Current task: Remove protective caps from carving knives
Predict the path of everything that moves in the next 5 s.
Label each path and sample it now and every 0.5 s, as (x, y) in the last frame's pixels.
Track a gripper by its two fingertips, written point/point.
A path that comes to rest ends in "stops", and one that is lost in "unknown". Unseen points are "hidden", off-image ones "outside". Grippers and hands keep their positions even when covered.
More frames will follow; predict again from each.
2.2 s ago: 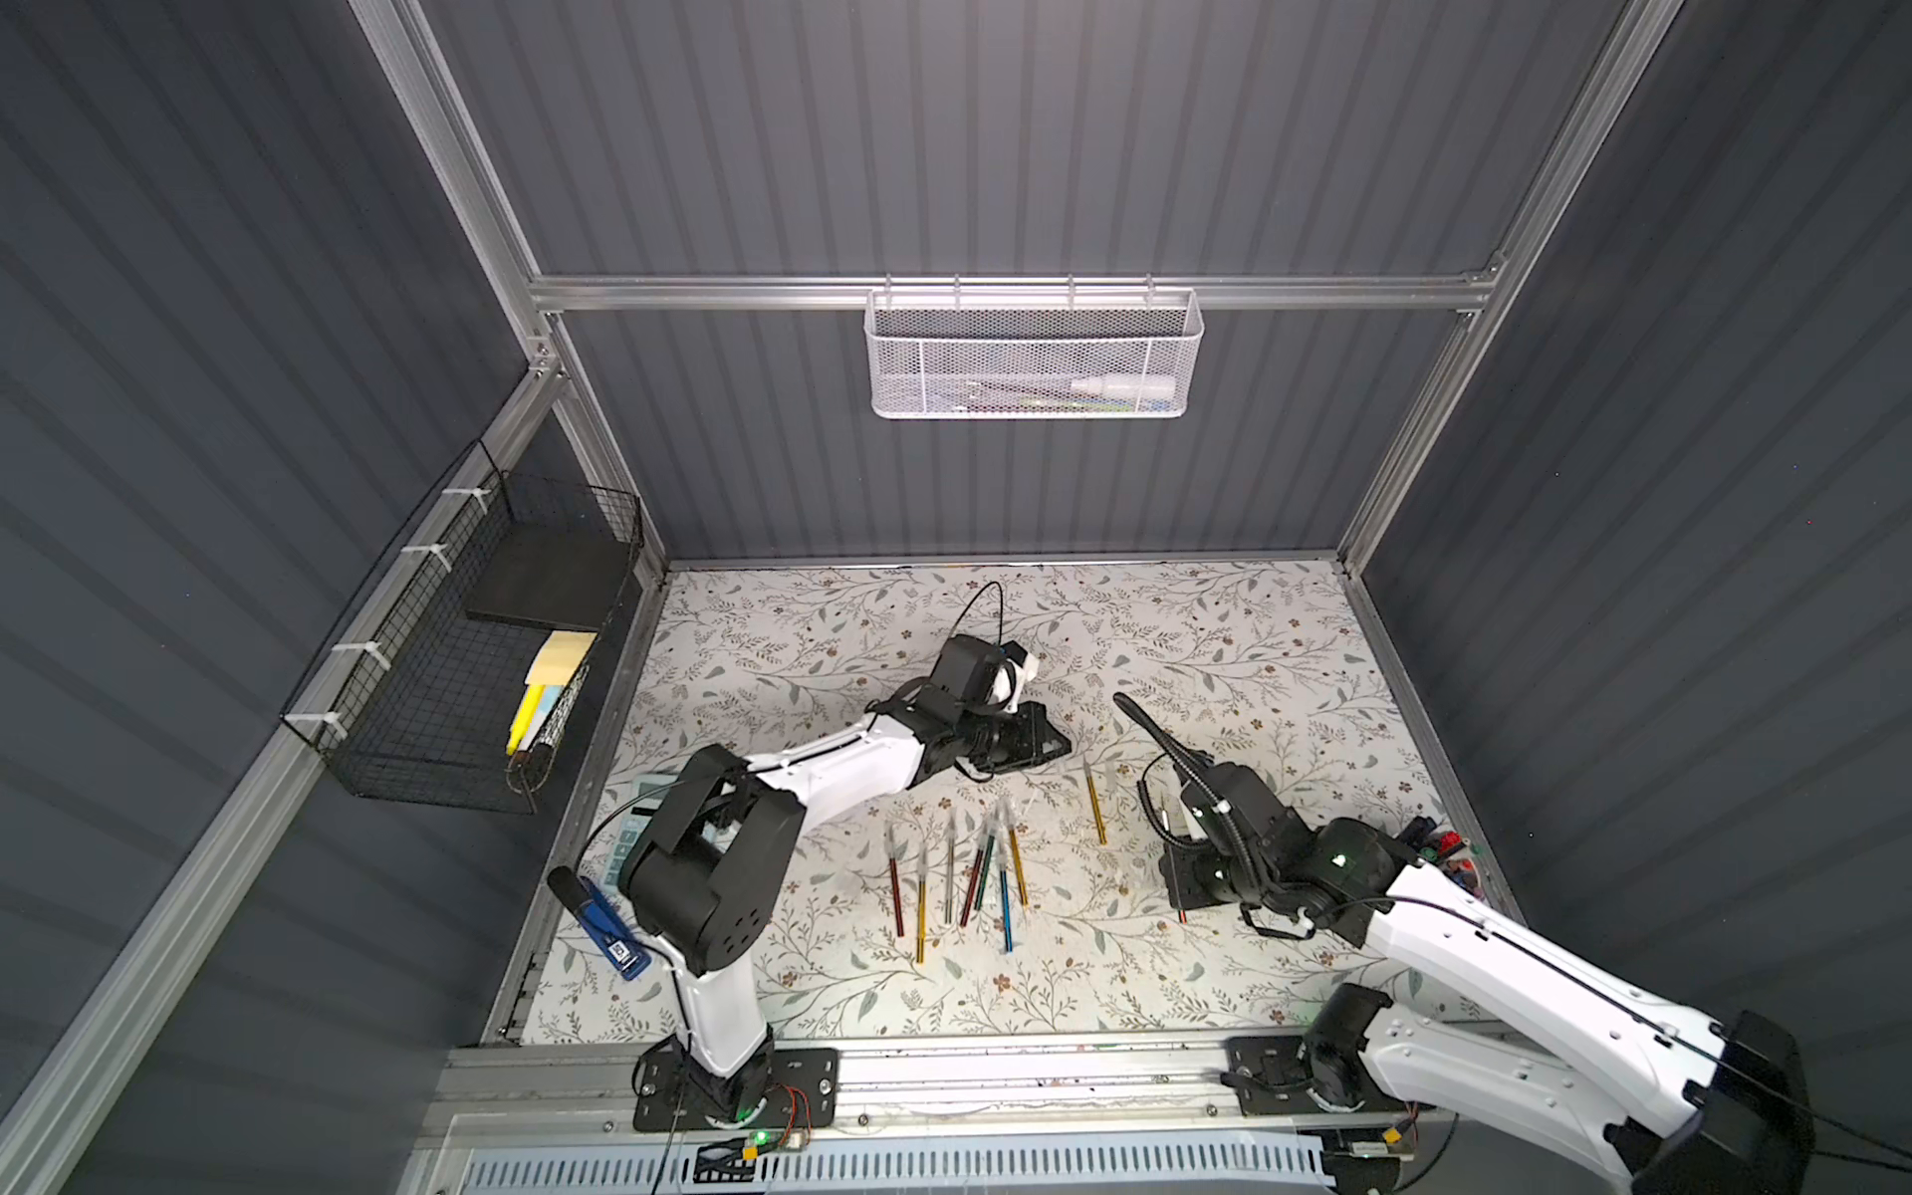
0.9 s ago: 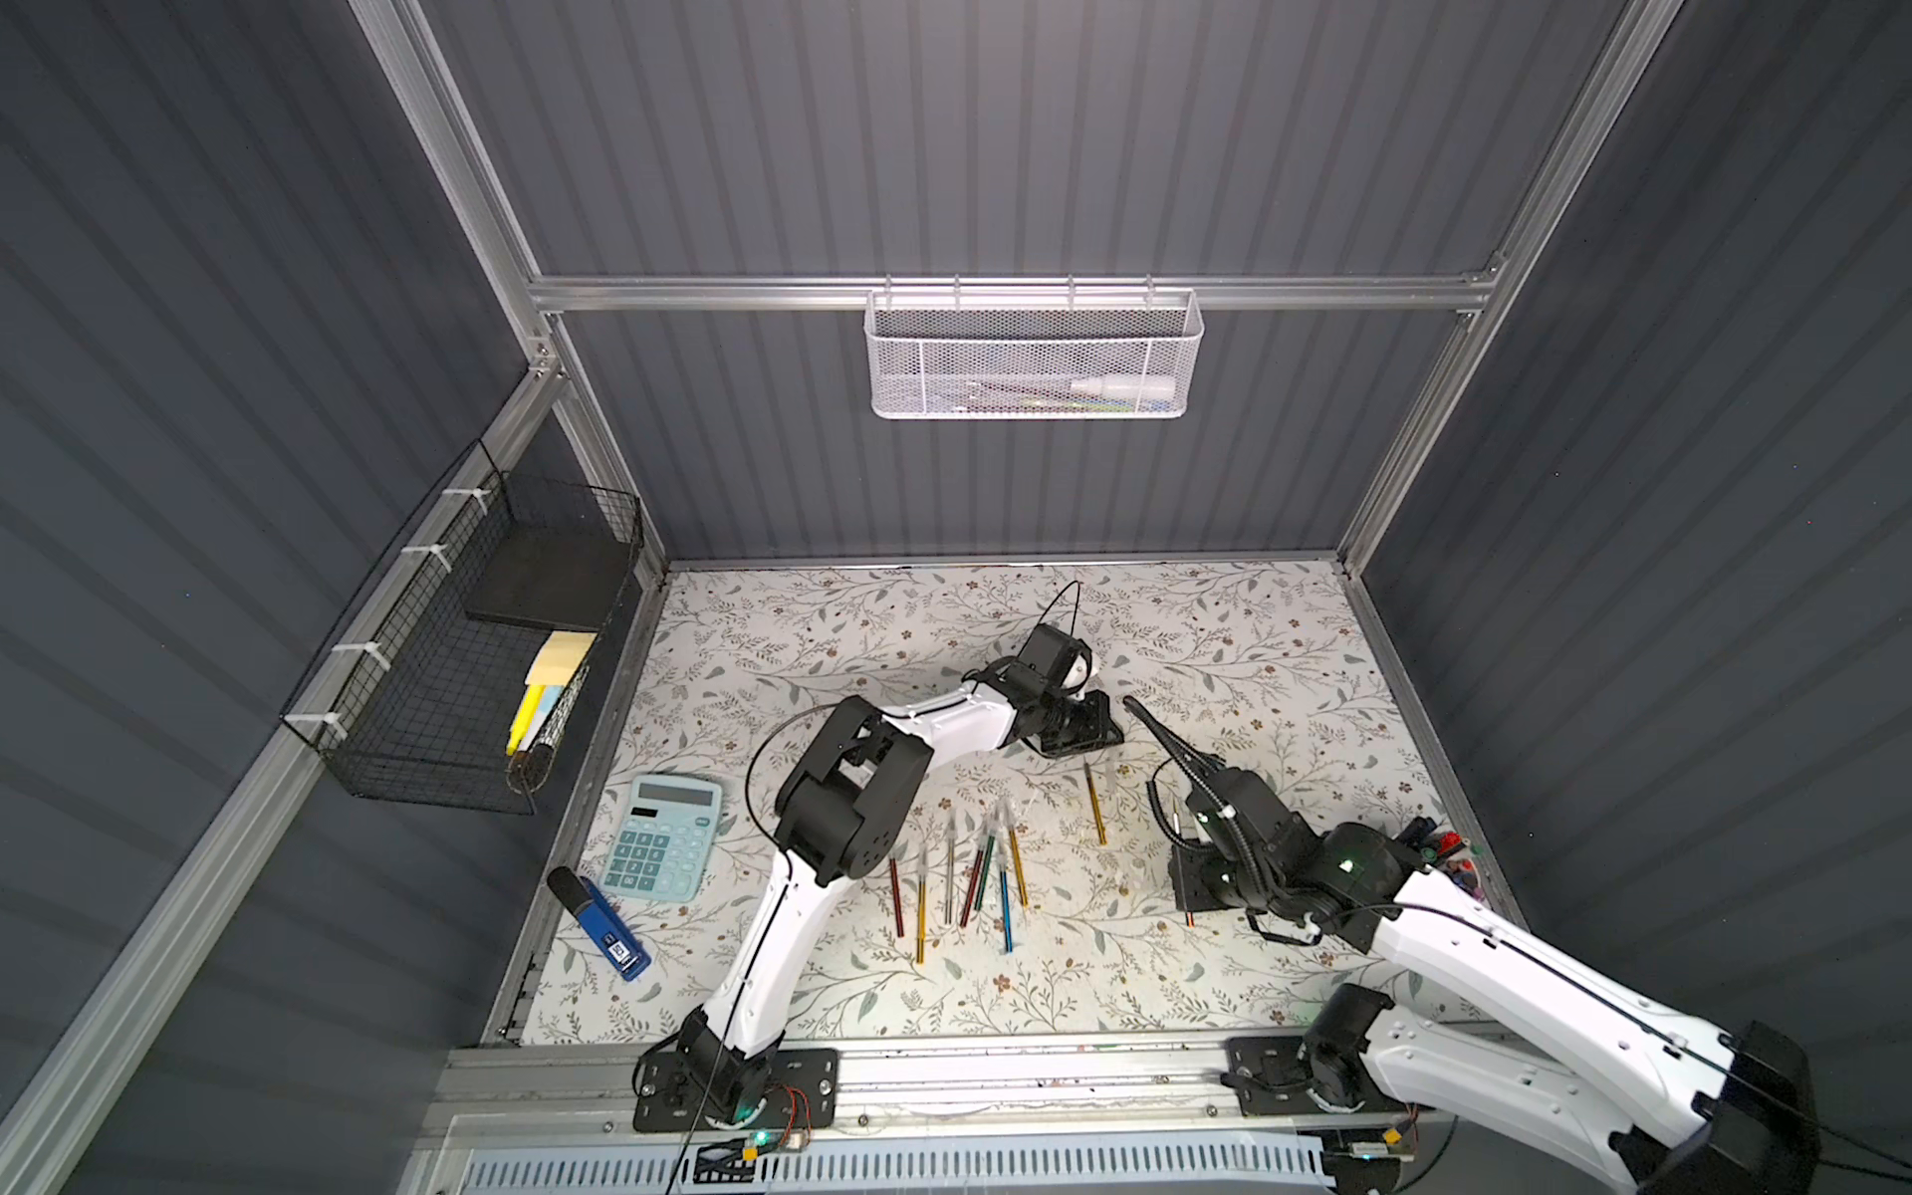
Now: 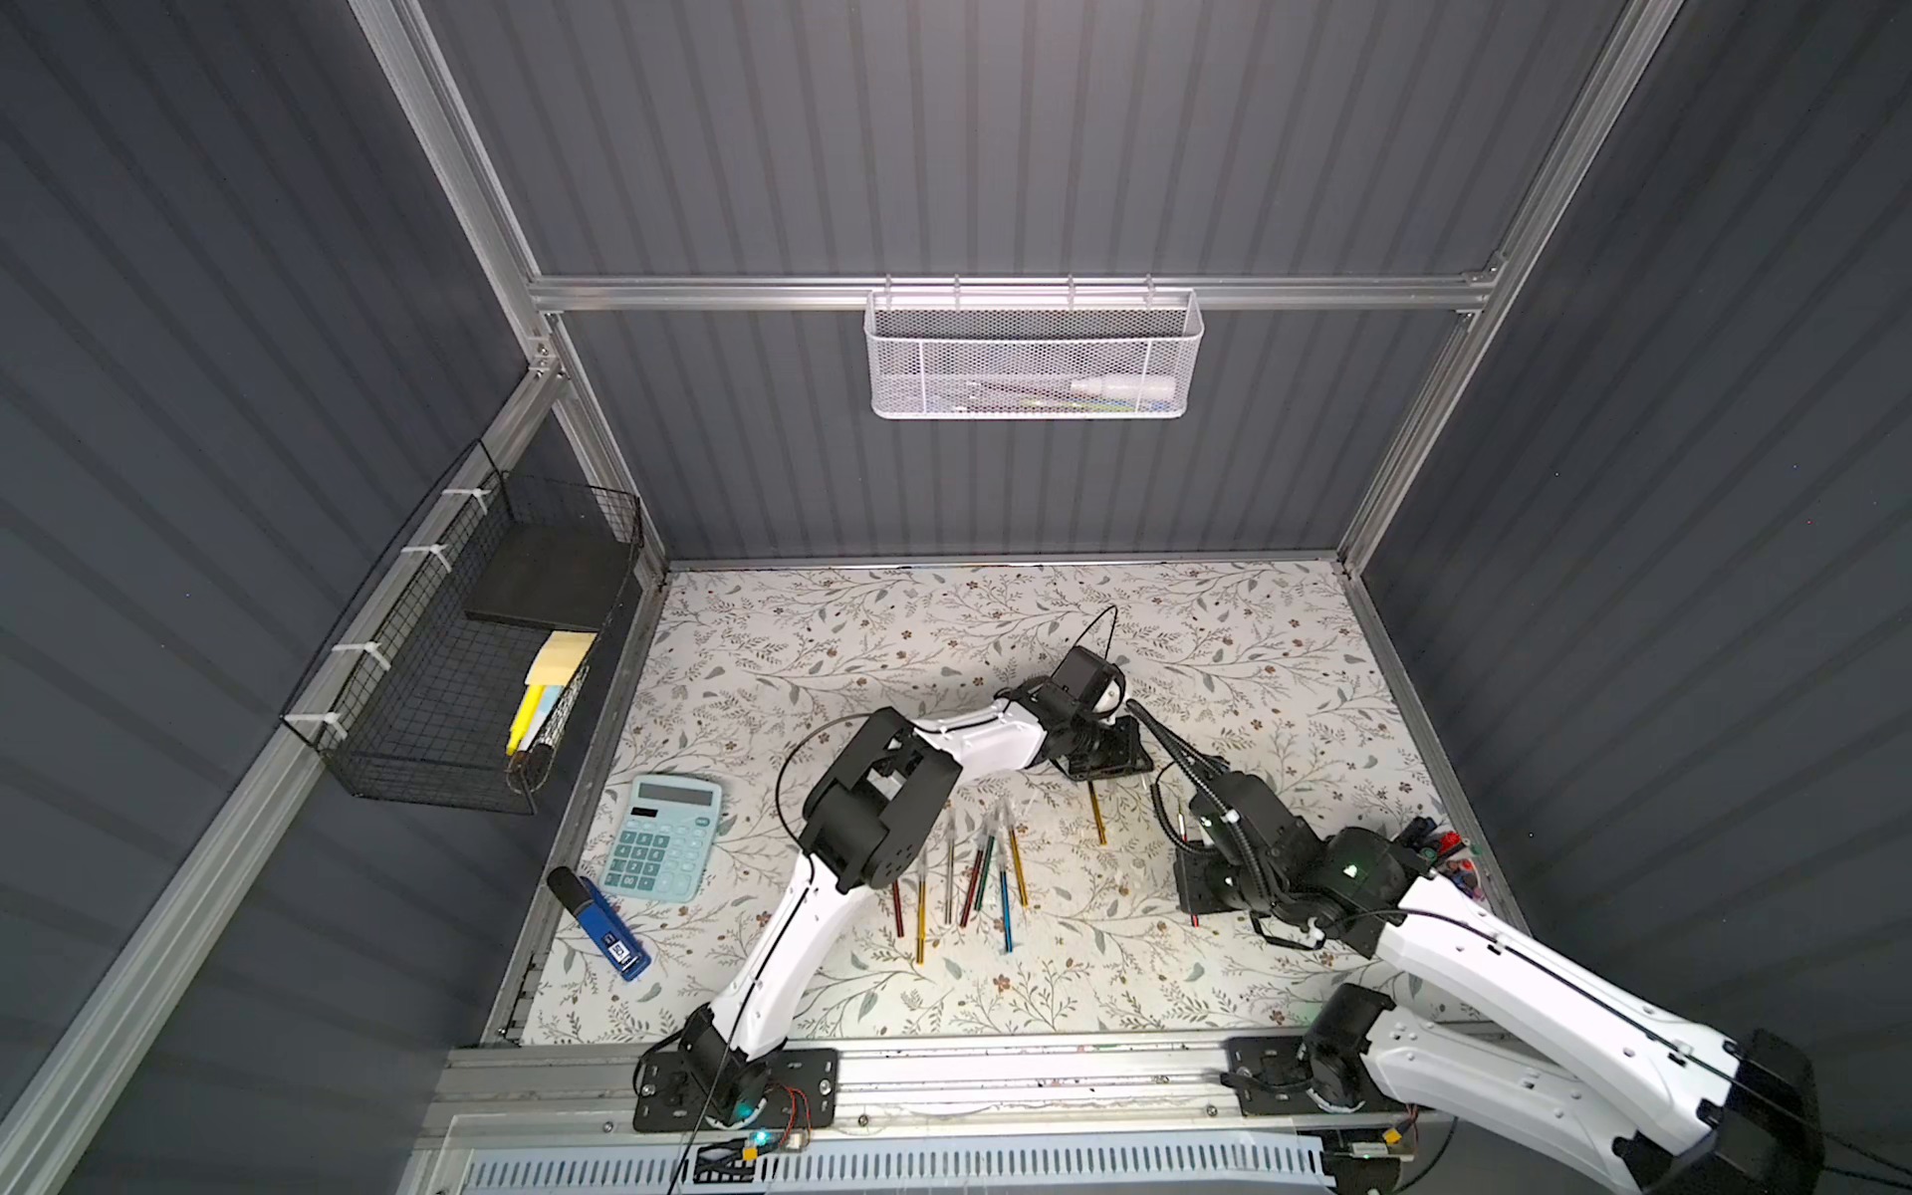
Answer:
red carving knife: (1186, 875) (1175, 871) (1162, 866) (1149, 861) (1122, 839) (1094, 815) (1073, 798) stops
left gripper: (1150, 762)/(1144, 774) (1121, 744)/(1112, 757) (1084, 723)/(1075, 737) (1048, 702)/(1039, 717) (1022, 722)/(1012, 741) (998, 748)/(986, 772) (980, 768)/(968, 795) stops
right gripper: (1183, 902)/(1198, 902) (1172, 896)/(1187, 896) (1159, 889)/(1174, 889) (1146, 882)/(1161, 882) (1118, 857)/(1133, 857) (1088, 830)/(1103, 830) (1067, 810)/(1082, 810) (1070, 813)/(1085, 813) (1069, 813)/(1088, 813) (1066, 811)/(1090, 811) (1061, 790)/(1090, 791)

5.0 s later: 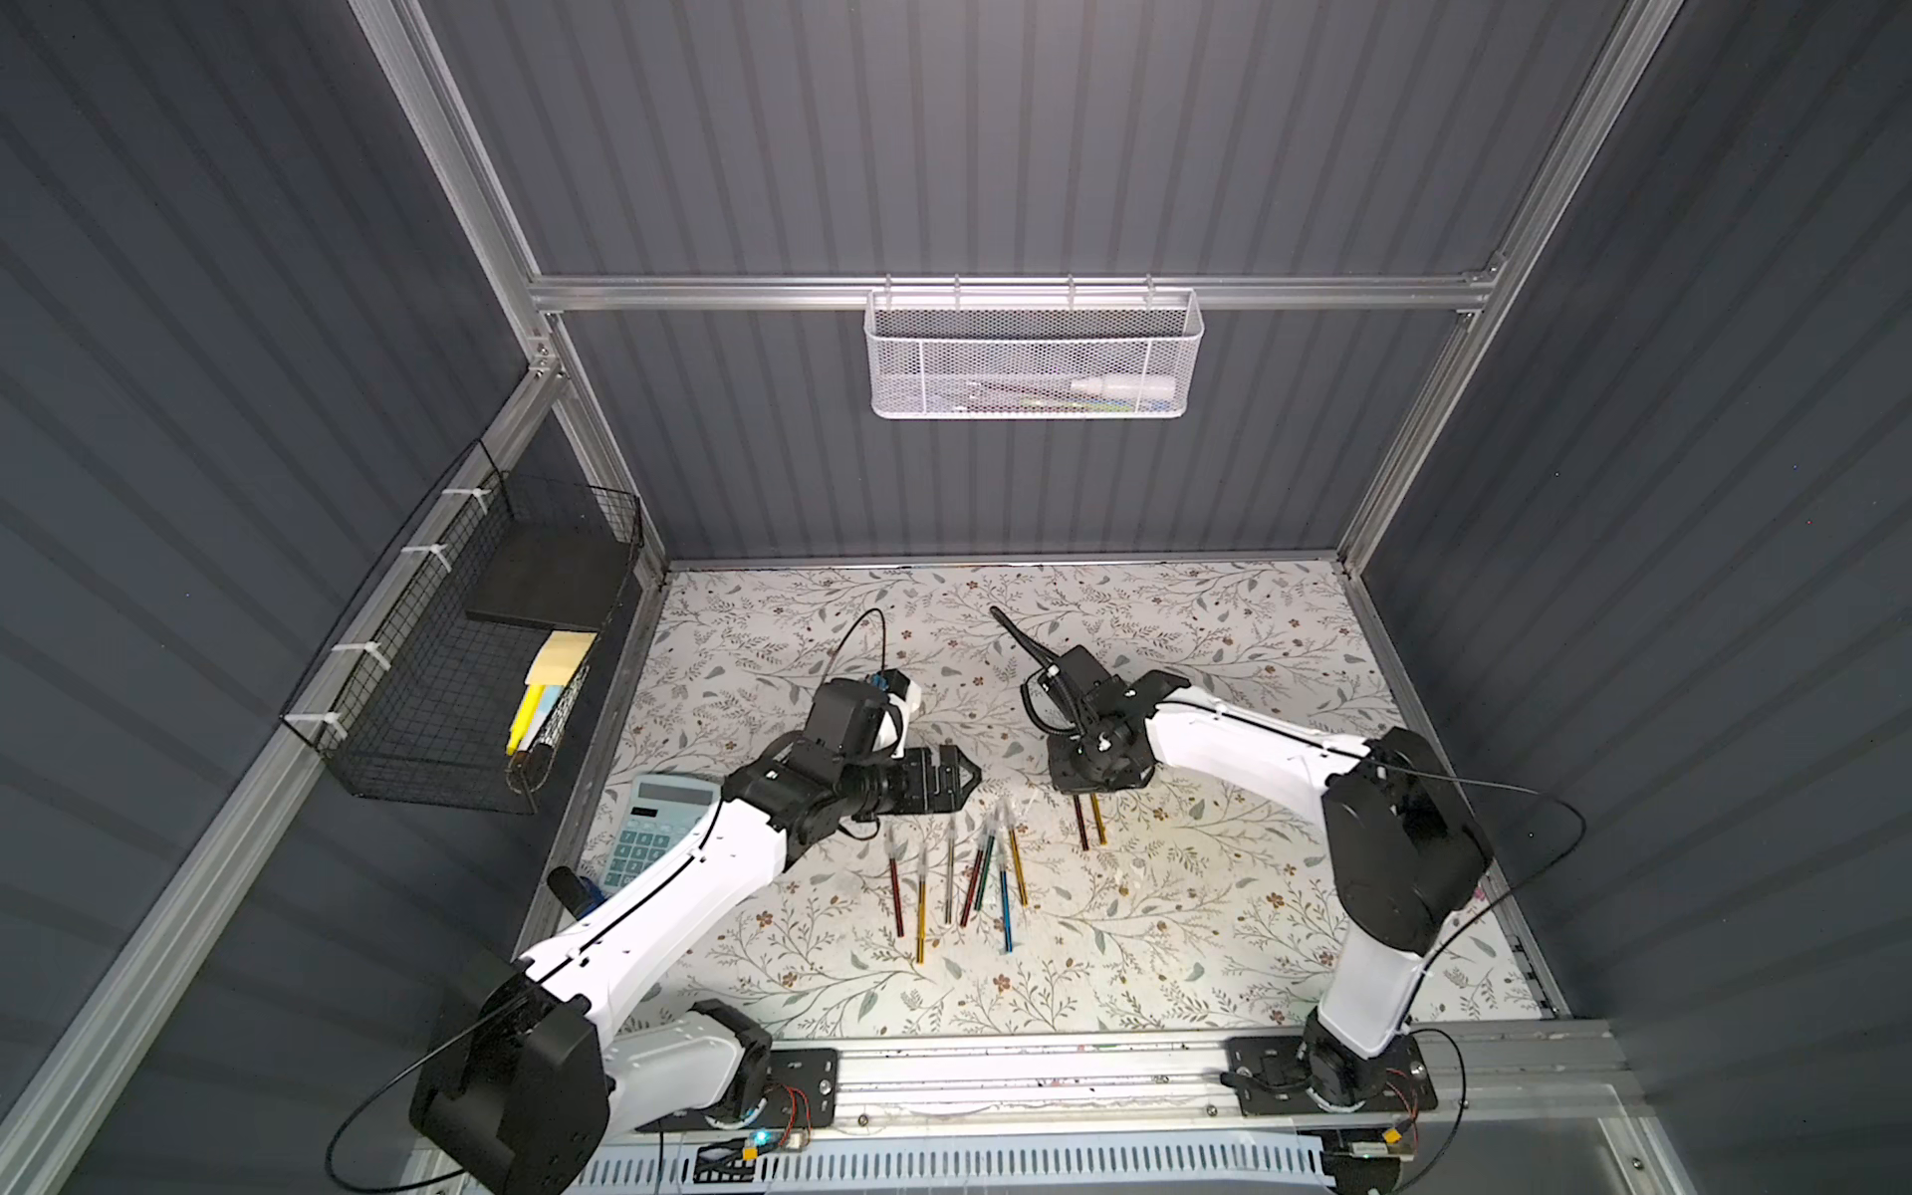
gold carving knife: (1016, 857) (1016, 857) (1016, 857) (1016, 857) (1016, 857) (1017, 856) (1018, 855) (1028, 847) (1055, 838) (1065, 832) (1069, 828)
left gripper: (980, 768)/(968, 795) (1001, 826)/(976, 847) (1032, 852)/(1000, 860) (1038, 860)/(1005, 863) (1043, 862)/(1010, 865) (1036, 862)/(1011, 864) (1027, 861)/(1012, 861) (1034, 856)/(1022, 856) (1061, 835)/(1051, 838) (1074, 821)/(1065, 826) (1078, 819)/(1069, 825)
right gripper: (1058, 789)/(1087, 789) (1110, 802)/(1132, 831) (1120, 824)/(1149, 865) (1114, 827)/(1149, 878) (1124, 823)/(1157, 877) (1128, 822)/(1159, 875) (1132, 822)/(1159, 875) (1130, 826)/(1154, 875) (1120, 801)/(1144, 839) (1089, 773)/(1115, 802) (1072, 770)/(1094, 790)

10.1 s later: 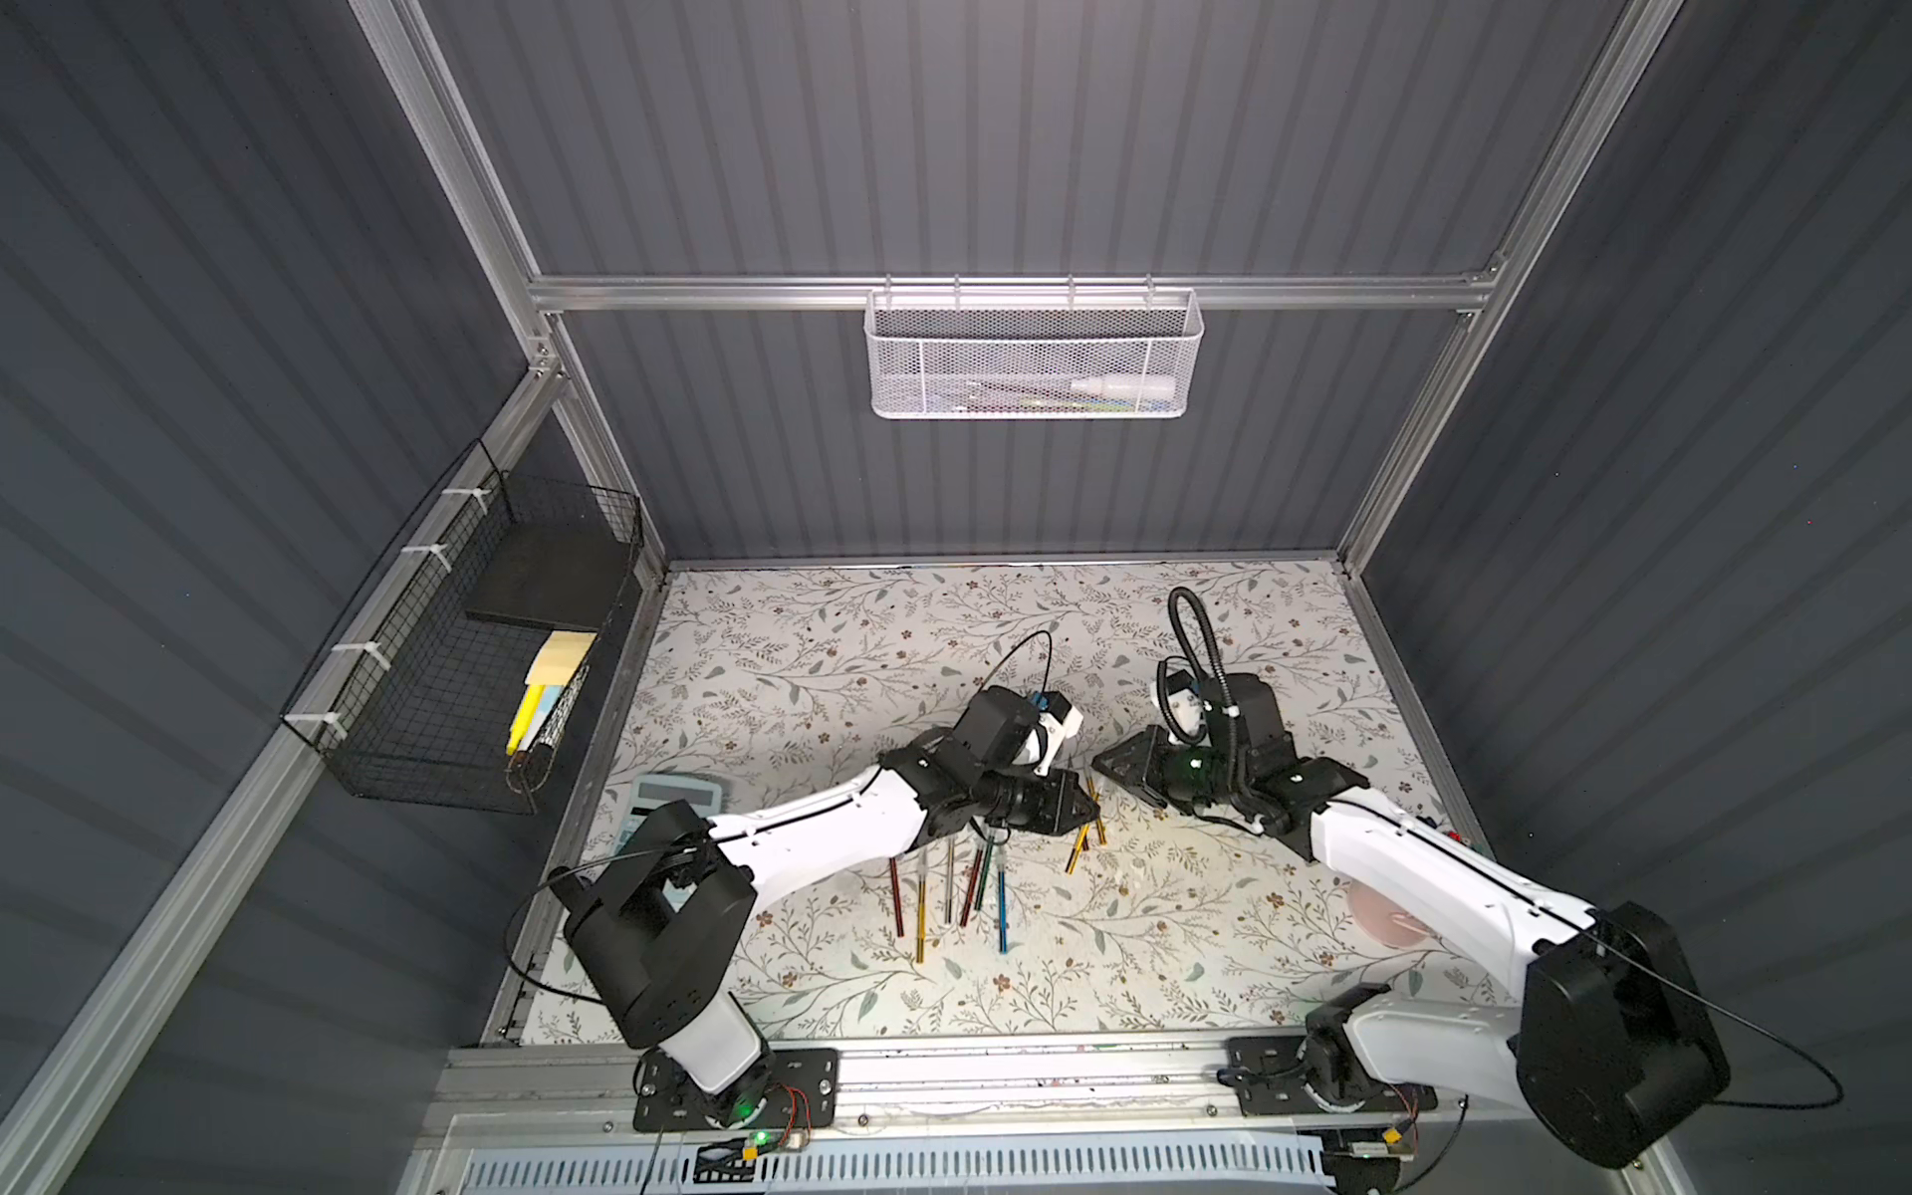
gold carving knife: (1081, 825) (1084, 825) (1084, 857) (1066, 854) (1052, 844) (1043, 832) (1037, 828) stops
left gripper: (1096, 810)/(1084, 816) (1099, 810)/(1087, 816) (1099, 842)/(1087, 848) (1080, 841)/(1068, 847) (1062, 836)/(1050, 841) (1050, 830)/(1038, 834) (1043, 828)/(1034, 831) stops
right gripper: (1090, 759)/(1096, 768) (1096, 759)/(1102, 768) (1132, 726)/(1138, 735) (1158, 737)/(1164, 746) (1170, 752)/(1177, 760) (1169, 765)/(1177, 772) (1163, 770)/(1172, 776) (1151, 766)/(1160, 772) (1129, 766)/(1138, 772) (1114, 774)/(1126, 780) (1113, 768)/(1132, 776)

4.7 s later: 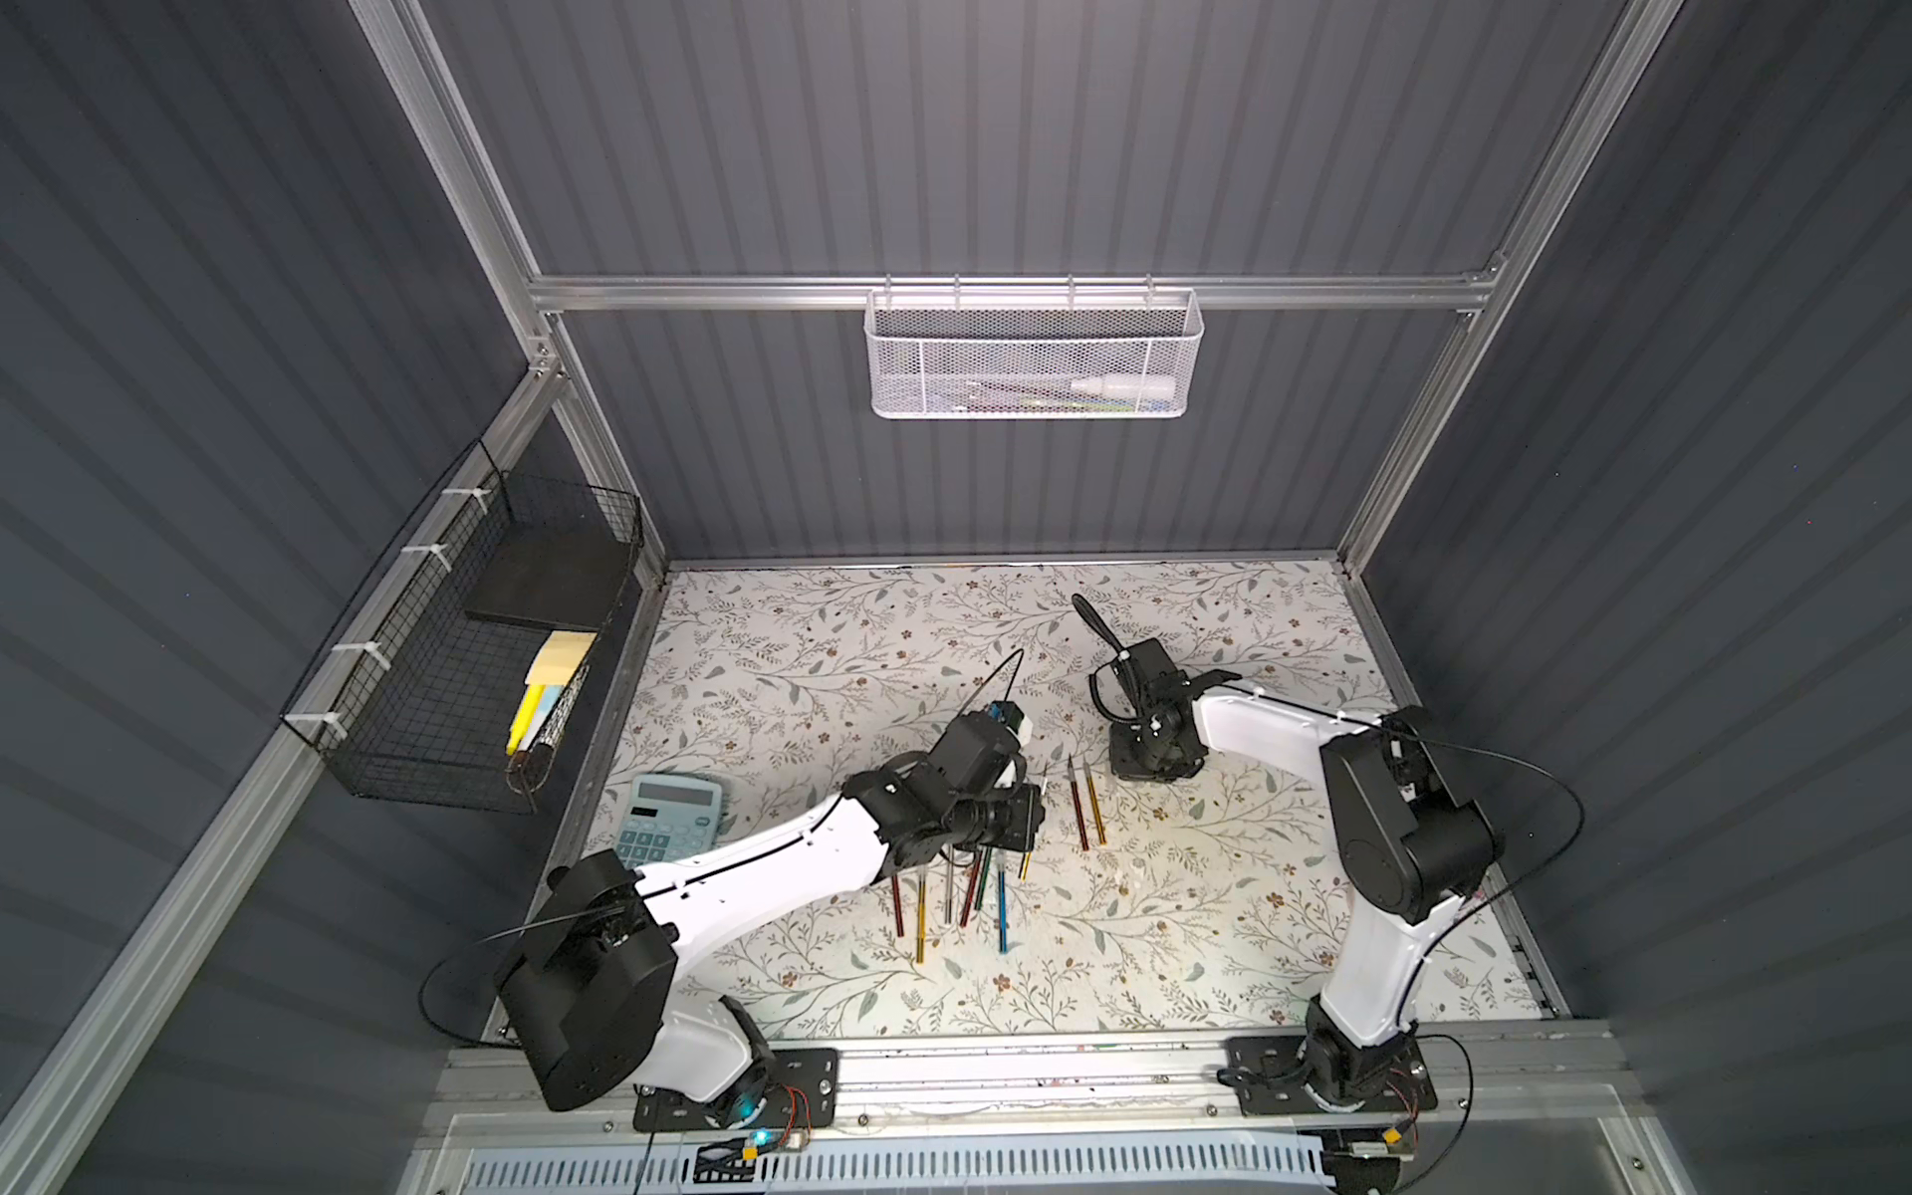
gold carving knife: (1028, 828) (1028, 828) (1038, 830) (1053, 825) (1064, 820) stops
left gripper: (1034, 834)/(1025, 836) (1034, 834)/(1025, 836) (1044, 834)/(1033, 836) (1059, 826)/(1047, 829) (1070, 820)/(1058, 823) (1072, 819)/(1061, 822) (1079, 816)/(1058, 825) (1075, 819)/(1049, 828) (1041, 836)/(1011, 842) (1026, 871)/(994, 877) (1022, 890)/(989, 894)
right gripper: (1111, 774)/(1126, 780) (1114, 765)/(1135, 774) (1131, 771)/(1152, 782) (1144, 779)/(1164, 802) (1135, 781)/(1157, 816) (1128, 780)/(1152, 819) (1132, 780)/(1156, 819) (1132, 783)/(1156, 822) (1125, 788)/(1154, 829) stops

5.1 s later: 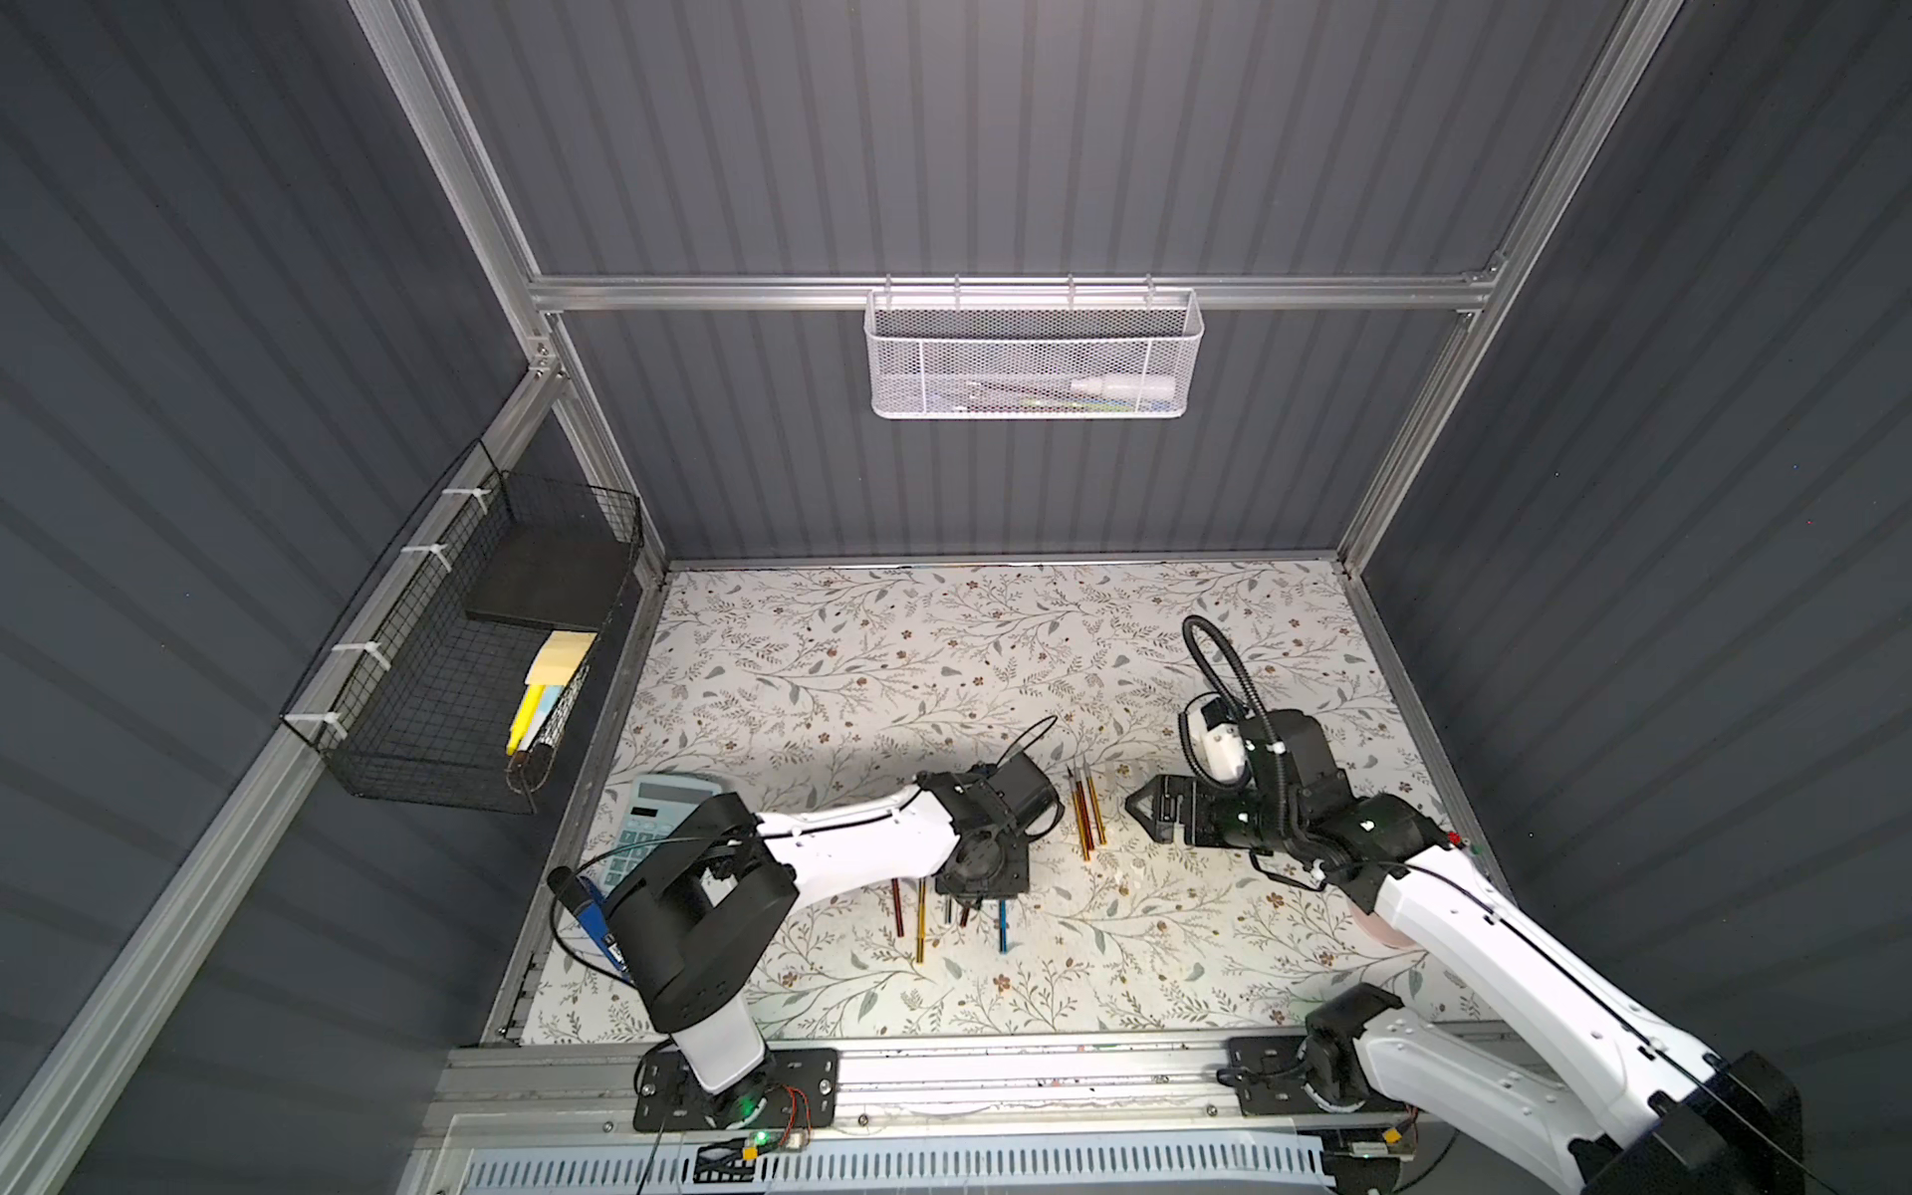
blue carving knife: (1001, 896) (1000, 896) (999, 896) (1000, 894) (1024, 874) (1054, 846) (1068, 838) stops
left gripper: (1022, 893)/(989, 896) (1012, 895)/(990, 898) (1008, 892)/(993, 895) (1009, 888)/(997, 891) (1031, 868)/(1019, 871) (1062, 829)/(1052, 836) (1077, 814)/(1068, 822) stops
right gripper: (1123, 801)/(1159, 842) (1121, 803)/(1159, 844) (1112, 814)/(1157, 854) (1107, 820)/(1156, 859) (1116, 807)/(1162, 848) (1113, 785)/(1154, 825) (1093, 775)/(1133, 809) (1072, 771)/(1108, 798) (1072, 773)/(1098, 793) (1071, 772)/(1088, 786) (1070, 771)/(1082, 780)

